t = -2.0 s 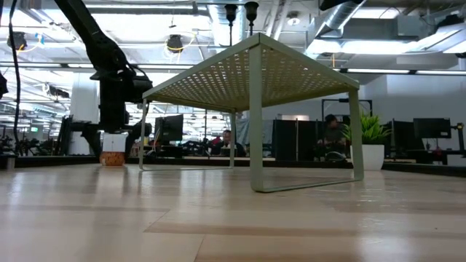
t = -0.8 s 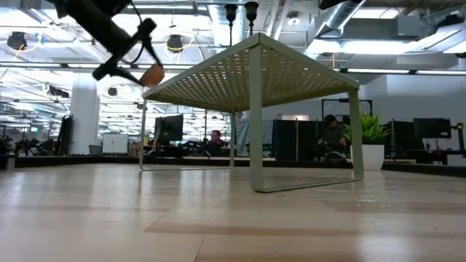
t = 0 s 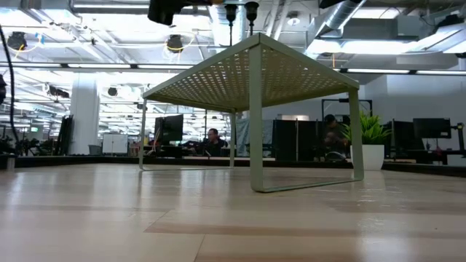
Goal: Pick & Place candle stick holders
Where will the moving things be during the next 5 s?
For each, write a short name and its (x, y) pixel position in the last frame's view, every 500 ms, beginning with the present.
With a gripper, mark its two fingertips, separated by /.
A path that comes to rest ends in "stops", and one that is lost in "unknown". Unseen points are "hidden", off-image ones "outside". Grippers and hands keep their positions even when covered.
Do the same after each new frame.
round orange patterned candle holder: (217, 0) (220, 17) (204, 44) (207, 53) (215, 57) (216, 57) (216, 57) (216, 57) (216, 57) (216, 57) (219, 54)
left gripper: (208, 4)/(227, 0) (208, 35)/(230, 0) (189, 60)/(216, 27) (190, 68)/(220, 37) (191, 67)/(222, 35) outside outside outside outside (139, 20)/(136, 16) (138, 19)/(136, 16)
right gripper: outside outside outside outside outside outside (220, 12)/(227, 17) (210, 35)/(215, 38) (214, 50)/(212, 55) (215, 52)/(216, 58) (218, 48)/(219, 56)

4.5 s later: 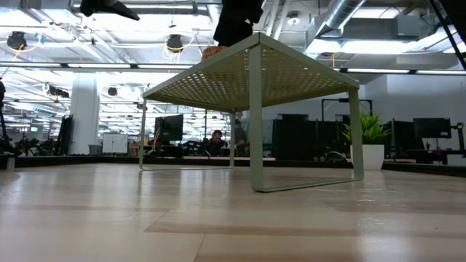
round orange patterned candle holder: (216, 57) (219, 54) (222, 51) (251, 35) (297, 36) (318, 47) (321, 60) (322, 64) stops
left gripper: (139, 20)/(136, 16) (138, 19)/(136, 16) (138, 18)/(136, 15) (138, 18)/(136, 15) (140, 16)/(138, 14) (143, 12)/(141, 9) (146, 9)/(144, 7) (147, 18)/(150, 9) (148, 33)/(160, 12) (123, 47)/(139, 21) (63, 55)/(77, 33)
right gripper: (215, 52)/(216, 58) (218, 48)/(219, 56) (221, 43)/(222, 53) (245, 24)/(251, 38) (291, 26)/(300, 40) (310, 36)/(322, 49) (311, 52)/(325, 61) (332, 51)/(345, 55) (367, 40)/(376, 37) (391, 32)/(397, 26) (397, 27)/(402, 25)

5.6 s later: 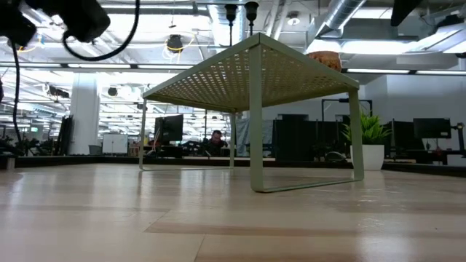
left gripper: (18, 45)/(35, 29) (0, 35)/(6, 15) outside outside outside outside outside outside outside outside outside
right gripper: (392, 26)/(398, 25) (391, 26)/(397, 25) (385, 26)/(390, 25) (377, 26)/(382, 25) (373, 27)/(378, 26) (371, 27)/(376, 26) stops

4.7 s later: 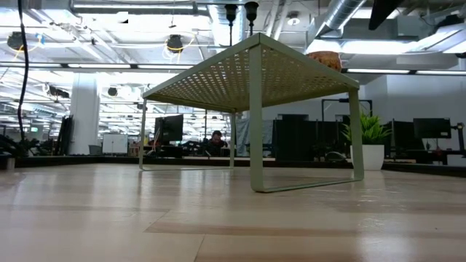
tall black candlestick holder: hidden hidden hidden hidden hidden (75, 86) (95, 101) (108, 101) stops
left gripper: outside outside outside outside outside (70, 23)/(88, 23) (86, 36)/(107, 36) (98, 37)/(118, 36) (94, 28)/(91, 24) (76, 37)/(64, 31) (75, 83)/(79, 73)
right gripper: (369, 30)/(374, 28) (369, 30)/(374, 28) (364, 30)/(369, 28) (352, 32)/(357, 30) (340, 32)/(345, 32) (333, 32)/(337, 33) (333, 32)/(337, 33) stops

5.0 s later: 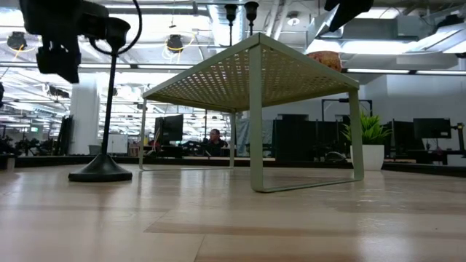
tall black candlestick holder: (108, 101) (108, 101) (108, 101) (109, 101) (114, 100) (145, 52) (181, 3) (190, 24) (196, 40) (200, 42) (202, 43)
left gripper: (75, 83)/(79, 73) (91, 122)/(94, 118) (102, 115)/(105, 111) (111, 108)/(115, 105) (118, 101)/(124, 98) (119, 52)/(126, 48) (155, 3)/(160, 1) (189, 21)/(193, 19) (197, 40)/(201, 37) (202, 49)/(207, 46) (204, 55)/(209, 51)

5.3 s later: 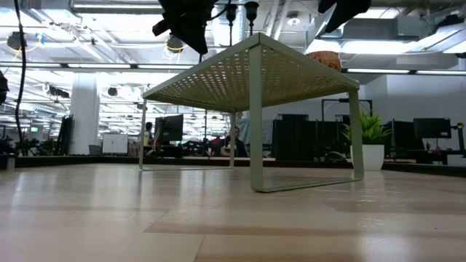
left gripper: (202, 55)/(208, 51) (202, 55)/(207, 51) (197, 47)/(206, 42) outside outside outside outside outside outside outside outside

